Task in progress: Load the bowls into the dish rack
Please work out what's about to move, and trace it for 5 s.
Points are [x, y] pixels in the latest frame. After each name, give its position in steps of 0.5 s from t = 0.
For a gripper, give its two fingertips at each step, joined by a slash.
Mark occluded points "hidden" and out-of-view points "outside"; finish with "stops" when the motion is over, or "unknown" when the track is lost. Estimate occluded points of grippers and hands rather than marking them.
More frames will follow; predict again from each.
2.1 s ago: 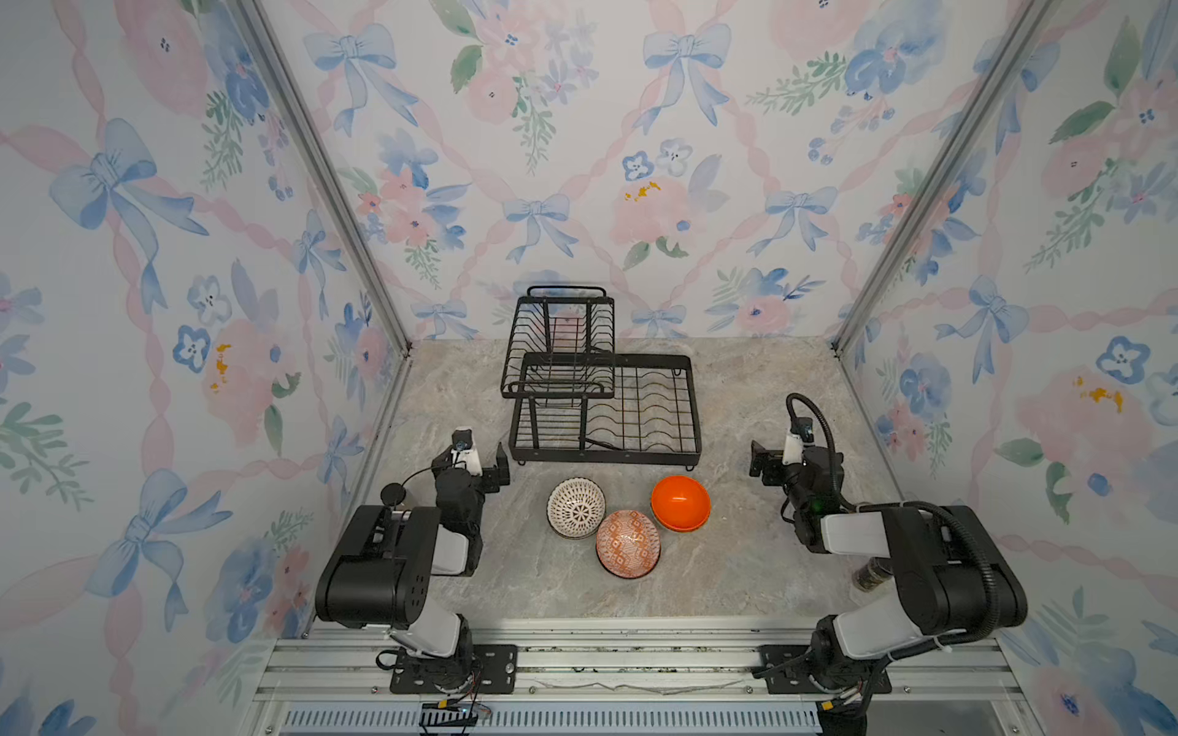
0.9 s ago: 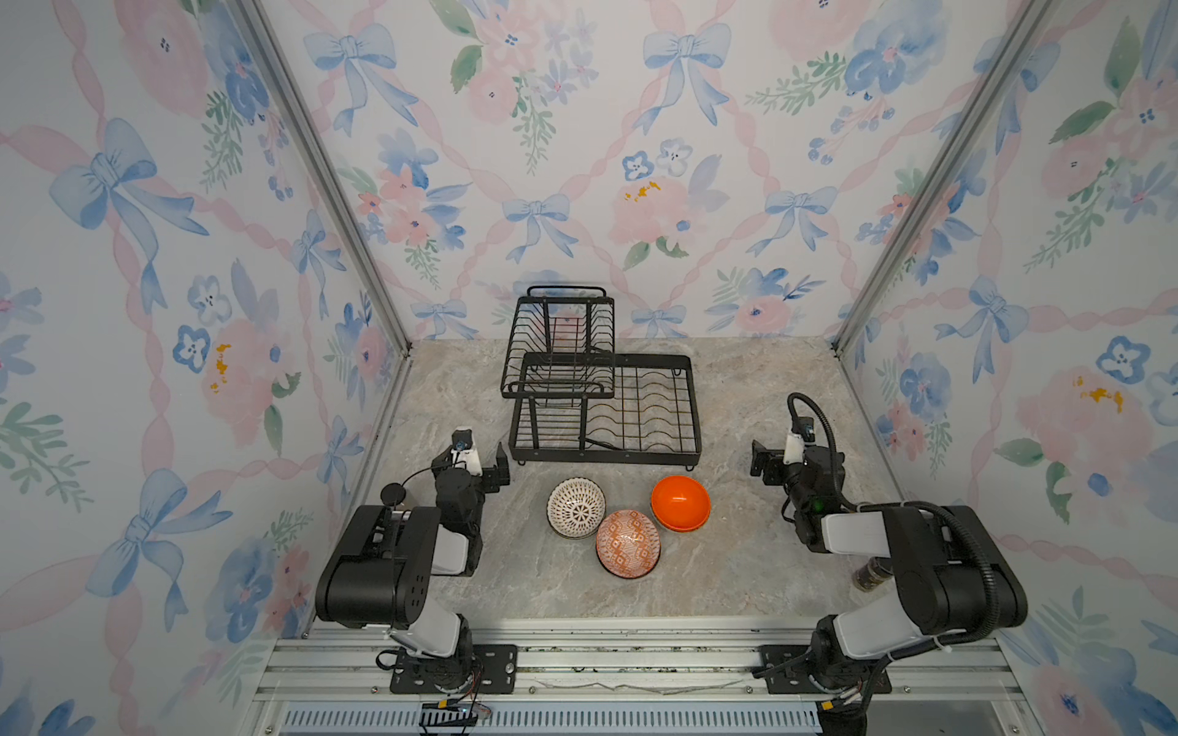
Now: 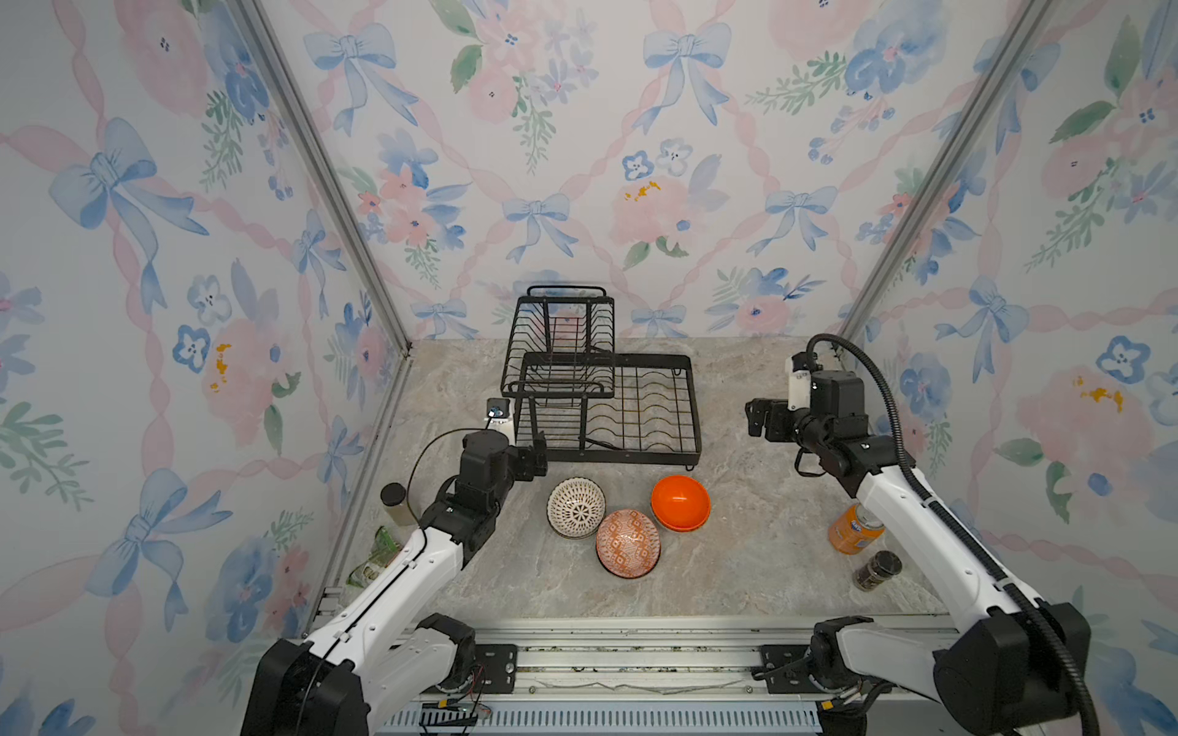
left gripper: [504, 436]/[543, 436] [569, 466]/[587, 486] [564, 484]/[578, 494] stops
right gripper: [747, 405]/[749, 431] [736, 438]/[742, 462] stops

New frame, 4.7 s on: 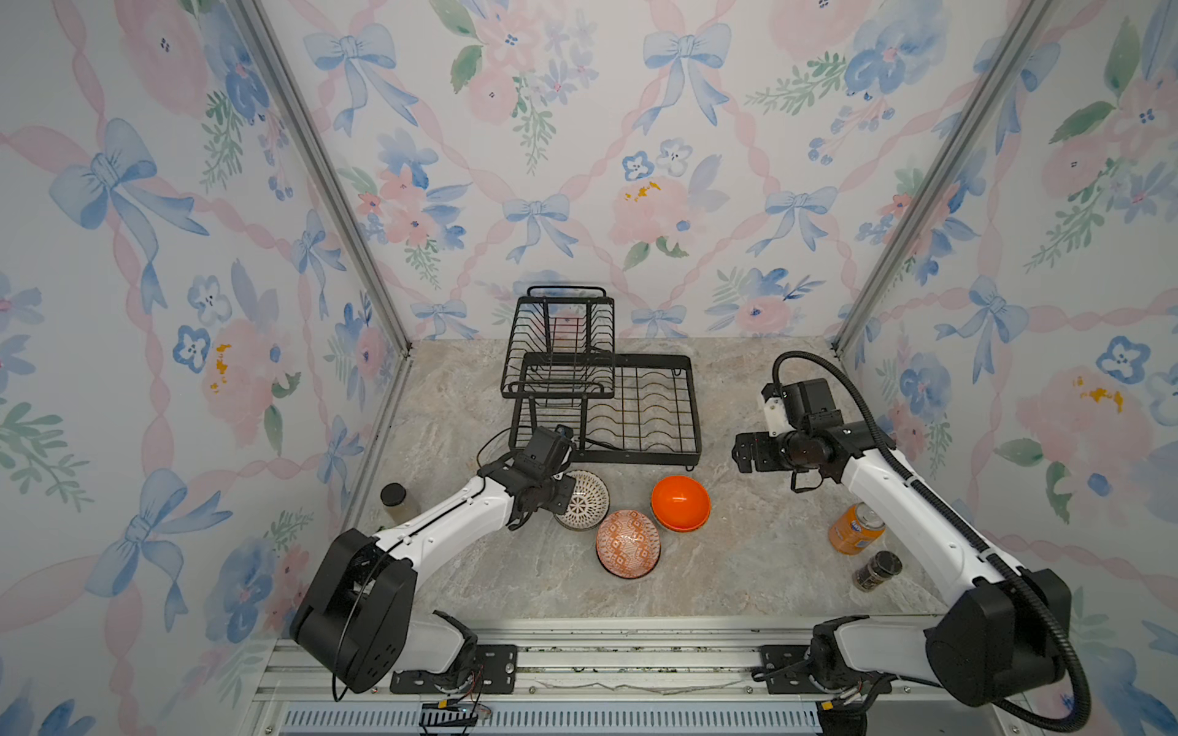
white patterned bowl: [580, 499] [577, 493] [578, 487] [583, 477] [609, 464] [631, 454] [637, 450] [642, 447] [650, 447] [656, 439] [650, 403]
left gripper: [561, 489]/[572, 491] [557, 485]/[569, 487] [555, 480]/[566, 482] [558, 471]/[569, 473] [583, 458]/[594, 460] [605, 446]/[616, 448] [612, 443]/[623, 445] [618, 440]/[630, 442] [608, 439]/[624, 446] [592, 440]/[612, 451] [563, 449]/[583, 459]
right gripper: [733, 445]/[740, 467] [733, 445]/[740, 467] [731, 445]/[739, 468] [723, 447]/[734, 471] [694, 439]/[700, 463] [669, 433]/[671, 456] [666, 435]/[670, 453] [663, 438]/[668, 451] [670, 438]/[676, 449] [675, 432]/[682, 441] [666, 406]/[674, 413]

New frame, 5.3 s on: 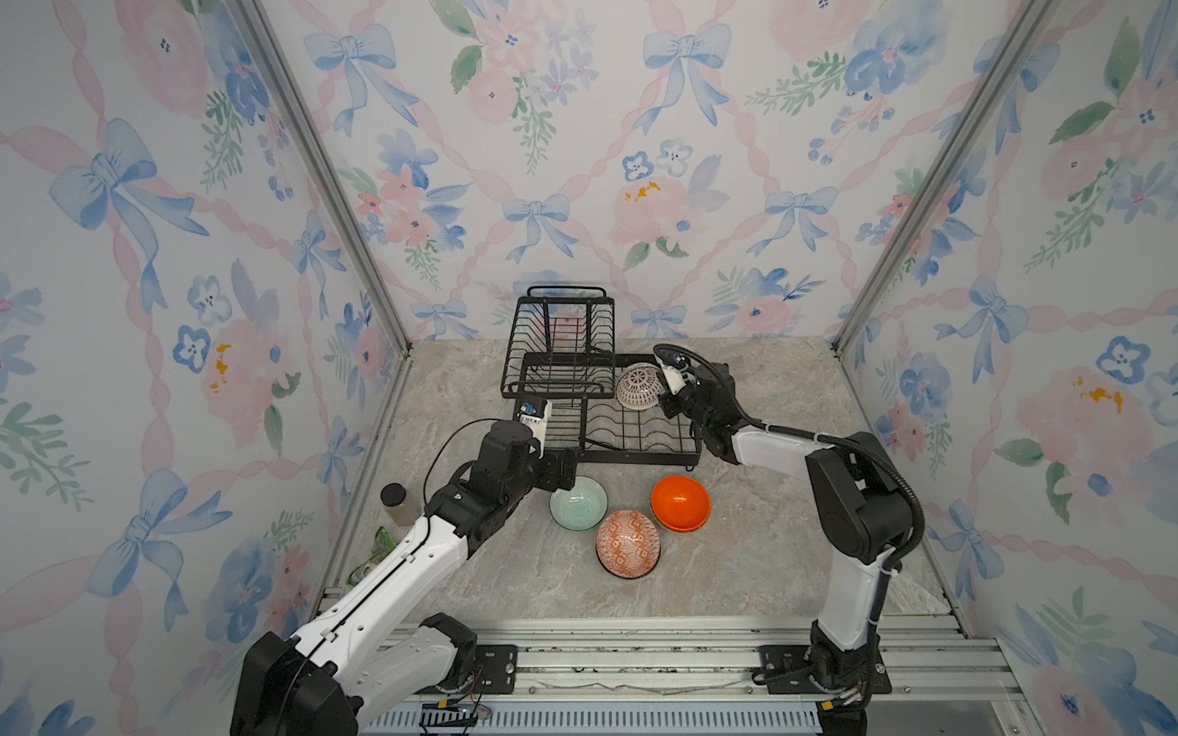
white patterned bowl: [640, 386] [627, 372] [618, 375] [612, 379] [607, 382] [603, 376] [600, 369] stops
right gripper: [655, 392]/[663, 397] [639, 380]/[647, 385] [629, 381]/[637, 388] [621, 385]/[628, 392] [613, 389]/[618, 396] [607, 385]/[612, 393] [604, 379]/[610, 387] stops

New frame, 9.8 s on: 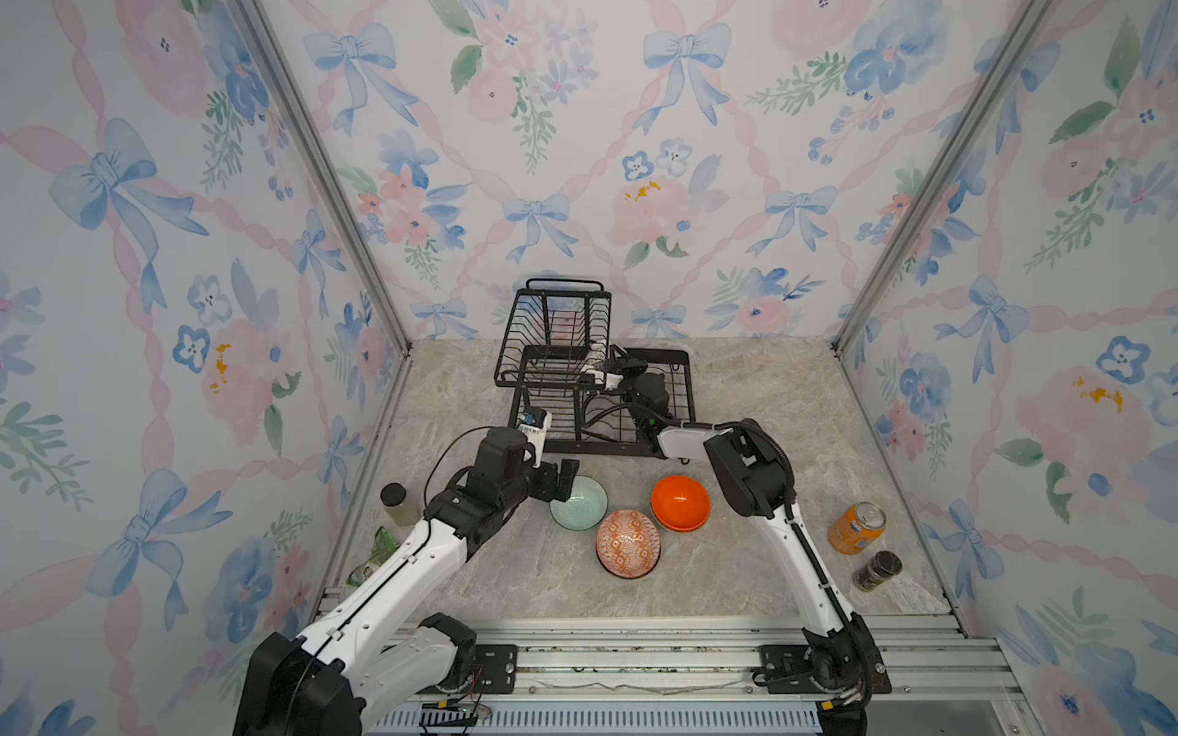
left gripper: [560, 462]/[578, 471] [560, 462]/[578, 471] [560, 462]/[578, 471] [560, 462]/[578, 471] [560, 462]/[578, 471] [560, 463]/[578, 472] [560, 464]/[578, 473] [561, 462]/[579, 471] [594, 459]/[612, 469] [635, 473]/[650, 487] [651, 482]/[662, 494]
right gripper: [598, 374]/[604, 381] [600, 372]/[605, 379] [604, 374]/[608, 381] [602, 379]/[606, 387] [601, 380]/[602, 391] [607, 376]/[601, 392] [616, 372]/[608, 392] [644, 372]/[640, 394] [698, 402]/[703, 427] [718, 446]/[725, 470] [718, 460]/[727, 483]

